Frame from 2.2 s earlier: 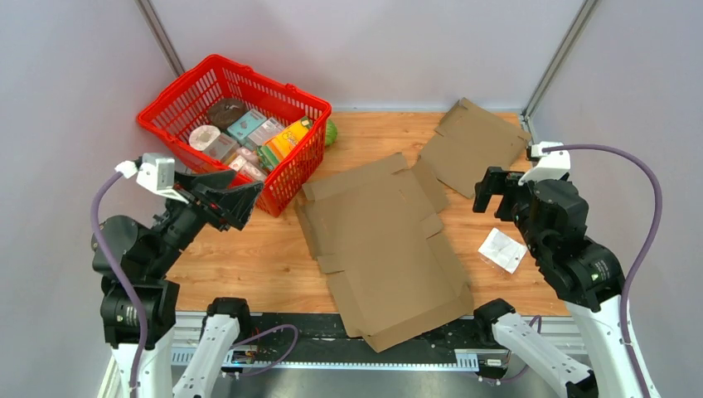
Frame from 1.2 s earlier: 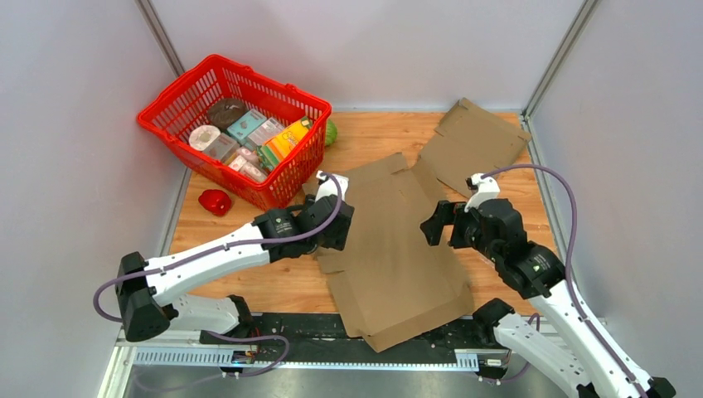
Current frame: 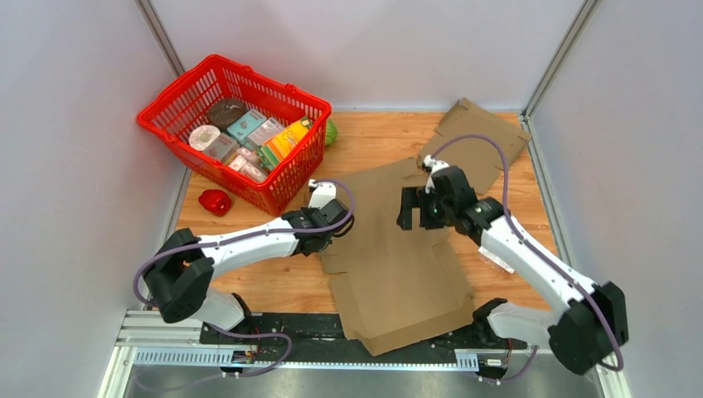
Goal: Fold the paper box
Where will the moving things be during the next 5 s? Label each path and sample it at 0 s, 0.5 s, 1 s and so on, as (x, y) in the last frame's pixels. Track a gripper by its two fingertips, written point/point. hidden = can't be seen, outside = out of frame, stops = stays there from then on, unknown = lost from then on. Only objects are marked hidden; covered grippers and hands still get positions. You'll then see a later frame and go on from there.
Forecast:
large brown cardboard box blank: (392, 254) (397, 251) (399, 245) (386, 237) (374, 230) (372, 232) (376, 239) (376, 238) (376, 237) (382, 239) (387, 243)
robot's left gripper: (315, 230)/(315, 230) (326, 215)/(326, 215) (331, 208)/(331, 208) (331, 206)/(331, 206) (319, 205)/(321, 206) (312, 214)/(321, 217) (339, 157)/(341, 157) (342, 146)/(343, 146) (367, 167)/(367, 167) (341, 183)/(349, 185) (326, 208)/(336, 210)
robot's right gripper: (399, 221)/(430, 218) (389, 162)/(413, 147) (379, 159)/(390, 137) (378, 165)/(383, 151) (379, 158)/(380, 158) (388, 160)/(388, 160) (386, 162)/(386, 162) (385, 161)/(385, 160) (388, 161)/(388, 161) (397, 162)/(397, 162) (407, 164)/(407, 164)

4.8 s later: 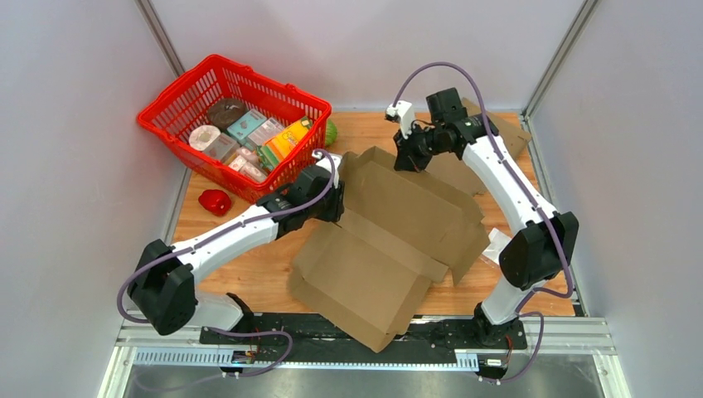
large brown cardboard box blank: (387, 245) (389, 239) (390, 236) (392, 234) (399, 228) (400, 225) (397, 229) (388, 233) (396, 230) stops
robot's left gripper: (334, 206)/(343, 209) (314, 200)/(329, 203) (322, 201)/(333, 203) (327, 201)/(327, 201) (330, 202)/(330, 202) (339, 206)/(339, 206) (349, 218)/(349, 218) (334, 194)/(355, 204) (326, 173)/(341, 177) (328, 179)/(351, 188) (340, 168)/(353, 172)
robot's right gripper: (398, 166)/(398, 166) (412, 158)/(412, 158) (414, 156)/(414, 156) (414, 151)/(414, 151) (414, 140)/(414, 140) (413, 135)/(413, 135) (404, 143)/(404, 143) (406, 149)/(406, 149) (407, 152)/(407, 152) (404, 156)/(404, 156) (400, 158)/(400, 158)

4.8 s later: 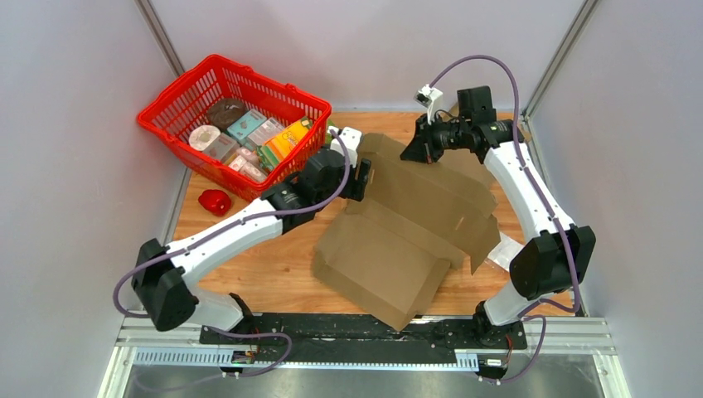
large brown cardboard box blank: (404, 227) (398, 235) (398, 243) (398, 245) (395, 245) stops
robot's left gripper: (344, 170)/(366, 179) (335, 170)/(335, 170) (327, 189)/(330, 191) (340, 153)/(351, 160) (351, 162)/(357, 167) (351, 166)/(351, 166) (344, 168)/(344, 168) (339, 172)/(339, 172) (339, 174)/(339, 174) (326, 187)/(335, 191) (327, 236)/(327, 236)
robot's right gripper: (402, 156)/(402, 156) (395, 164)/(395, 164) (384, 172)/(384, 172) (385, 171)/(385, 171) (385, 170)/(385, 170) (382, 181)/(398, 152) (385, 165)/(410, 183) (384, 162)/(391, 188) (384, 164)/(386, 174) (388, 174)/(388, 175) (389, 173)/(389, 174)

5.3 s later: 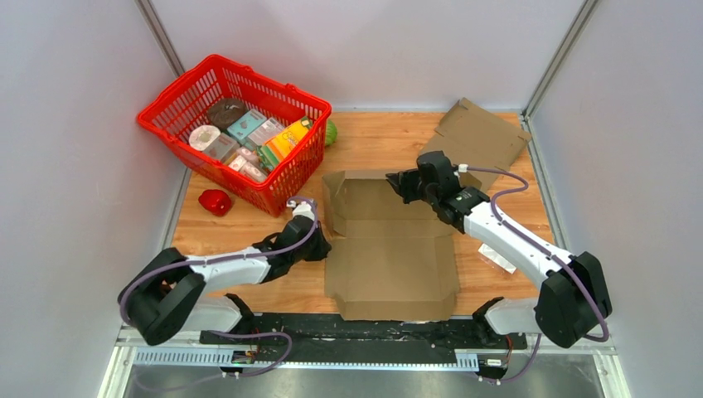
large brown cardboard box blank: (391, 244) (398, 242) (398, 241) (399, 242) (403, 245) (403, 245) (404, 246) (408, 248) stops
robot's left gripper: (329, 246)/(329, 246) (332, 241)/(332, 241) (312, 224)/(315, 224) (325, 198)/(325, 198) (342, 206)/(344, 207) (327, 214)/(328, 214) (320, 196)/(321, 196) (347, 206)/(348, 207) (350, 216)/(355, 219) (354, 218)/(361, 223) (358, 213)/(363, 215)
robot's right gripper: (389, 175)/(389, 175) (395, 184)/(395, 184) (394, 181)/(394, 182) (394, 181)/(394, 181) (396, 181)/(396, 182) (396, 182)/(396, 182) (396, 182)/(396, 182) (396, 184)/(396, 184) (401, 191)/(401, 191) stops

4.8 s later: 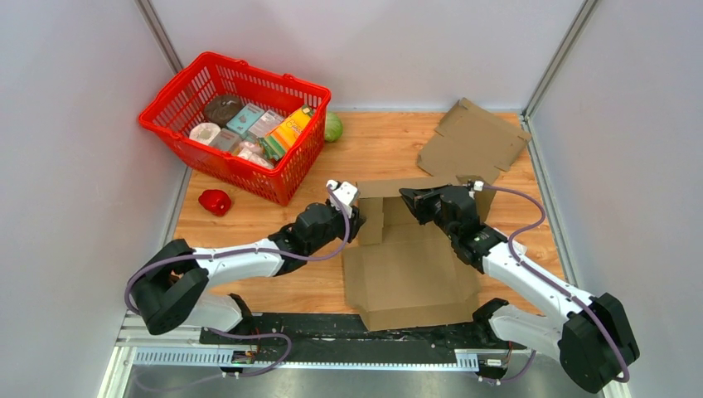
large brown cardboard box blank: (413, 252) (409, 251) (403, 245) (401, 244) (396, 245) (390, 249) (386, 250) stops
robot's left gripper: (358, 213)/(365, 218) (354, 209)/(360, 212) (354, 195)/(354, 195) (350, 197)/(352, 198) (345, 199)/(345, 199) (333, 206)/(333, 206) stops
robot's right gripper: (401, 191)/(401, 191) (402, 190)/(402, 190) (402, 187)/(402, 187) (397, 190)/(397, 190) (392, 187)/(396, 208) (414, 198)/(446, 200) (419, 194)/(443, 198) (424, 187)/(424, 187) (437, 209)/(439, 210) (444, 225)/(444, 225) (445, 221)/(445, 221)

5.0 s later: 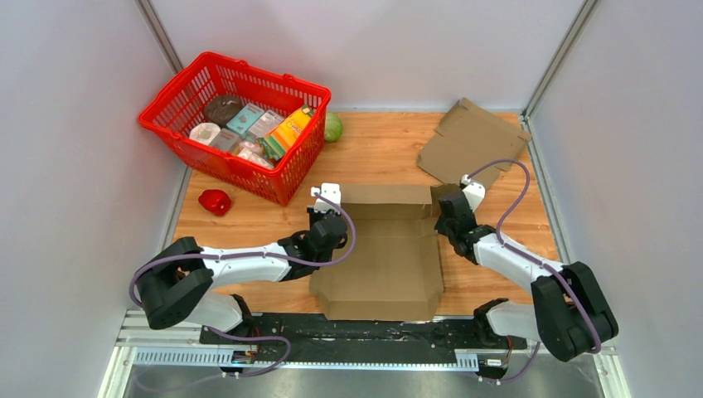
large brown cardboard box blank: (382, 251) (376, 248) (370, 247) stops
robot's left gripper: (329, 208)/(329, 208) (326, 209)/(326, 209) (312, 211)/(312, 211) stops
robot's right gripper: (445, 220)/(445, 220) (441, 220)/(442, 220) (440, 226)/(440, 226) (431, 223)/(431, 223) (418, 216)/(418, 216) (404, 227)/(404, 227) (423, 221)/(434, 227) (421, 244)/(422, 244) (428, 239)/(437, 245) (432, 215)/(441, 217) (426, 219)/(426, 219)

